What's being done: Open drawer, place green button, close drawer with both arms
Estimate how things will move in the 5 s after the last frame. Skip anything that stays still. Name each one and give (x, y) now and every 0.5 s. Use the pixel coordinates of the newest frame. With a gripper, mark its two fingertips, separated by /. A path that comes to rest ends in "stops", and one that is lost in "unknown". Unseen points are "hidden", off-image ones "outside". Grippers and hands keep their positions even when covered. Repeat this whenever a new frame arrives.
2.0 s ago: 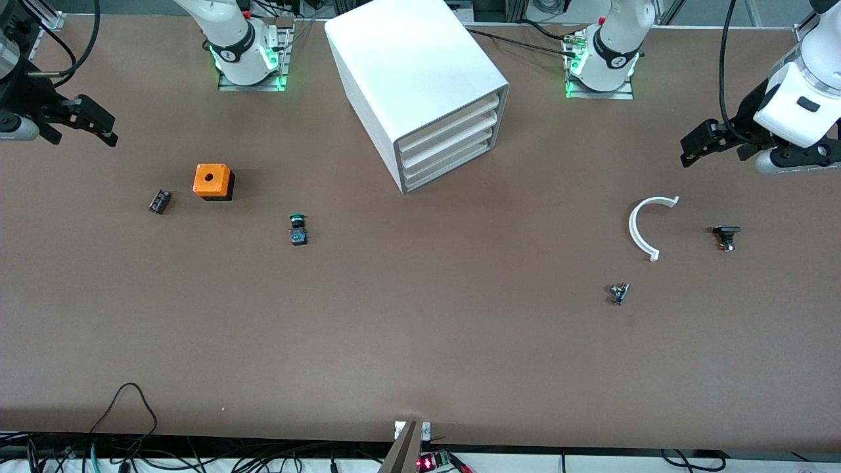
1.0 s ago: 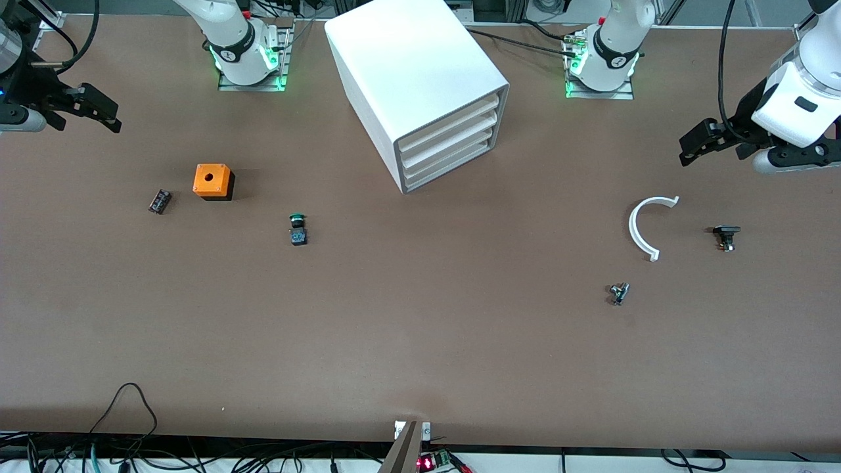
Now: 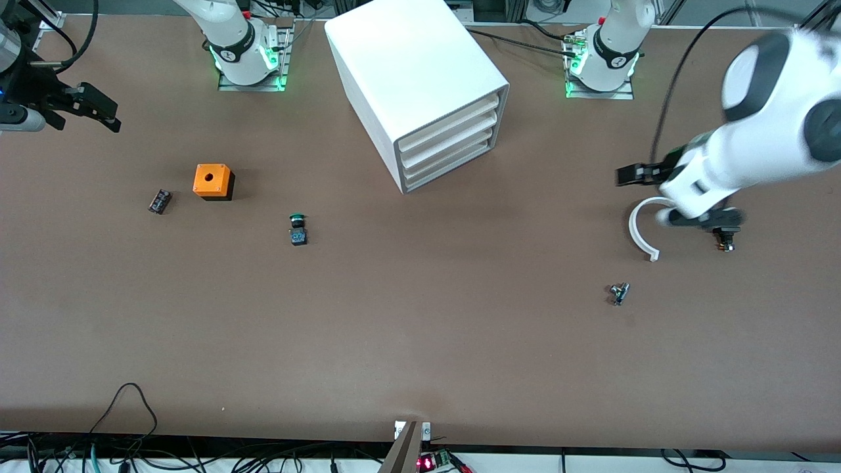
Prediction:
white drawer: (432, 137) (432, 137) (432, 137) (432, 137) (435, 140) (450, 161) (464, 181) stops
robot's left gripper: (615, 181)/(657, 181) (531, 187)/(558, 189) (487, 167)/(505, 174) (462, 149)/(479, 157) (459, 144)/(465, 147) (481, 183)/(485, 185) (494, 212)/(505, 216) (570, 234)/(591, 244) (664, 184)/(703, 201) (719, 154)/(770, 161) (722, 157)/(775, 163)
robot's right gripper: (65, 126)/(116, 128) (78, 136)/(127, 139) (118, 157)/(165, 155) (175, 197)/(217, 191) (224, 222)/(263, 215) (259, 229)/(294, 221) (279, 233)/(312, 224) (279, 238)/(311, 229) (288, 237)/(304, 233) (289, 248)/(304, 244) (313, 258)/(328, 249)

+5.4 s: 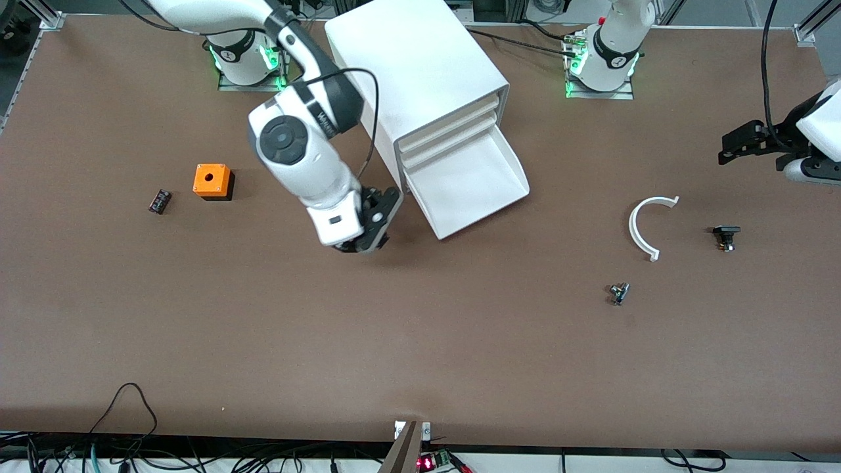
green button: hidden (448, 191) (460, 181) (462, 177) (463, 176) hidden (463, 176) (463, 176) (463, 176) (454, 163) hidden
white drawer: (464, 181) (464, 181) (464, 181) (464, 181) (464, 181) (464, 181) (464, 181) (464, 181) (464, 181) (454, 166) (444, 151)
robot's left gripper: (722, 159)/(775, 165) (723, 160)/(776, 165) (722, 161)/(774, 167) (722, 162)/(774, 167) (724, 163)/(777, 168) (719, 174)/(771, 179) (664, 214)/(710, 212) (565, 254)/(600, 246) (502, 237)/(534, 228) (479, 218)/(510, 210) (450, 181)/(482, 179)
robot's right gripper: (368, 245)/(377, 230) (453, 201)/(452, 186) (467, 189)/(462, 175) (470, 183)/(464, 170) (471, 193)/(463, 170) (451, 235)/(451, 197) (351, 263)/(382, 229) (272, 232)/(319, 231) (128, 200)/(177, 215) (74, 185)/(125, 194) (70, 180)/(120, 185)

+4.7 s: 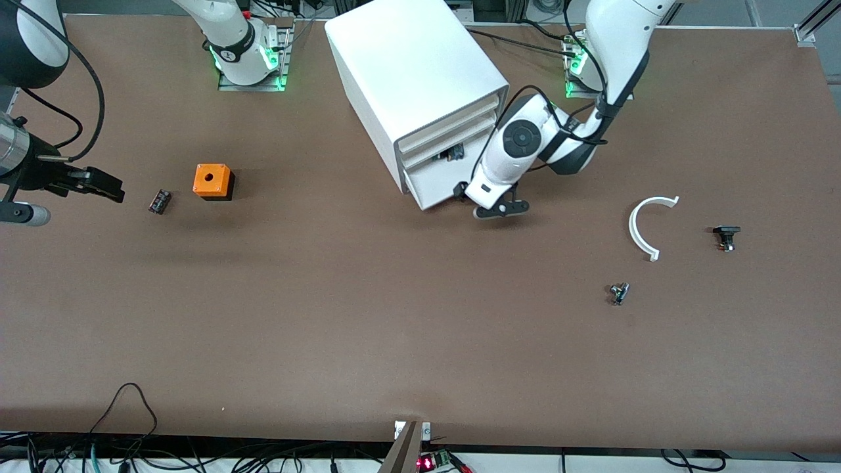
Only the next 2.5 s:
white drawer: (447, 155) (442, 149) (437, 142) (432, 137) stops
robot's left gripper: (463, 199)/(495, 195) (446, 177)/(478, 176) (458, 190)/(490, 187) (499, 225)/(532, 215) (608, 214)/(650, 203) (704, 159)/(756, 153)
robot's right gripper: (69, 191)/(120, 197) (70, 168)/(120, 172) stops

